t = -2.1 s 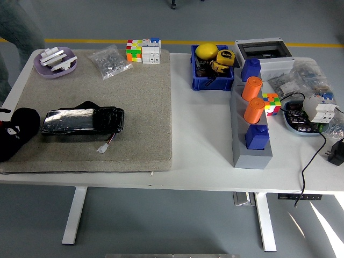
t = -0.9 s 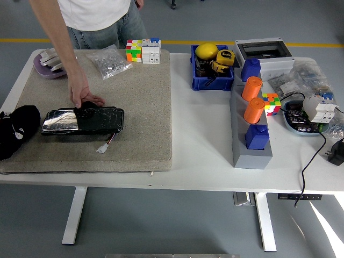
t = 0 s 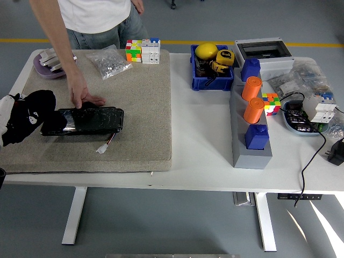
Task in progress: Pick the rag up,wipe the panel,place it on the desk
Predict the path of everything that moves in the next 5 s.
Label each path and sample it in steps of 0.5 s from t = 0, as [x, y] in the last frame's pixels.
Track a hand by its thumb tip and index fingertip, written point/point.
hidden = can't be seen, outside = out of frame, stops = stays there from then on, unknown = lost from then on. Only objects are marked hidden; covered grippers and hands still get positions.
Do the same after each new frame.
black rag: [32, 117] [47, 117] [61, 118] [81, 120] [97, 122] [111, 124] [103, 122] [77, 121] [56, 120] [41, 122] [40, 120]
black and white robot hand: [37, 127]/[32, 102] [51, 127]/[46, 103] [65, 128]/[61, 104] [86, 131]/[84, 105] [102, 134]/[105, 108] [116, 136]/[121, 110] [109, 134]/[112, 109] [81, 134]/[81, 108] [60, 133]/[58, 107] [45, 134]/[43, 108] [43, 132]/[41, 106]

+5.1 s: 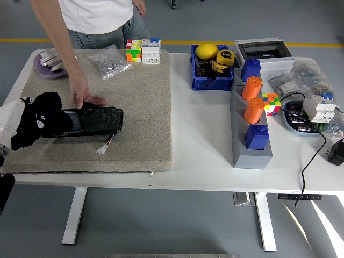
black rag: [40, 120] [63, 119] [86, 119] [104, 120] [109, 121] [92, 119] [73, 119] [53, 120] [33, 120] [46, 118] [74, 116]
black and white robot hand: [44, 131]/[41, 105] [66, 131]/[67, 105] [89, 131]/[93, 104] [108, 132]/[114, 107] [113, 134]/[120, 108] [96, 132]/[100, 105] [77, 132]/[78, 105] [57, 132]/[56, 106] [37, 132]/[34, 106] [50, 130]/[49, 103] [77, 127]/[79, 101]

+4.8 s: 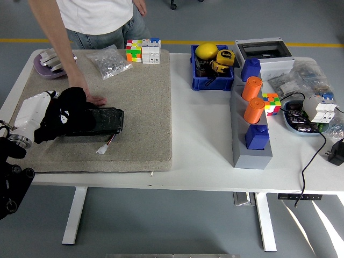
black rag: [63, 116] [90, 117] [109, 120] [104, 120] [84, 117] [56, 117] [35, 118] [16, 122] [18, 134] stops
black and white robot hand: [66, 126]/[67, 101] [94, 129]/[97, 103] [113, 133]/[119, 107] [109, 132]/[113, 106] [88, 129]/[90, 103] [59, 129]/[58, 103] [40, 129]/[37, 103] [24, 134]/[19, 109] [27, 142]/[19, 116] [26, 137]/[14, 103] [19, 126]/[3, 91]
human hand on the left: [80, 108]/[102, 105] [80, 108]/[102, 105] [80, 108]/[102, 105] [80, 108]/[102, 105] [80, 108]/[101, 105] [80, 104]/[100, 104] [87, 99]/[99, 102] outside outside outside outside
human hand on the right: [141, 12]/[144, 16] [141, 12]/[144, 16] [142, 12]/[145, 17] [146, 11]/[148, 15] [148, 6]/[150, 9] [153, 3]/[155, 5] outside [124, 22]/[127, 26] [57, 31]/[53, 37] outside outside

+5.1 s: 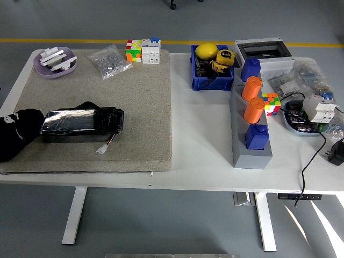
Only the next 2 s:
black and white robot hand: [17, 123]/[1, 89] [8, 128]/[20, 104] [5, 127]/[17, 102] [6, 128]/[18, 105] [7, 129]/[19, 108]

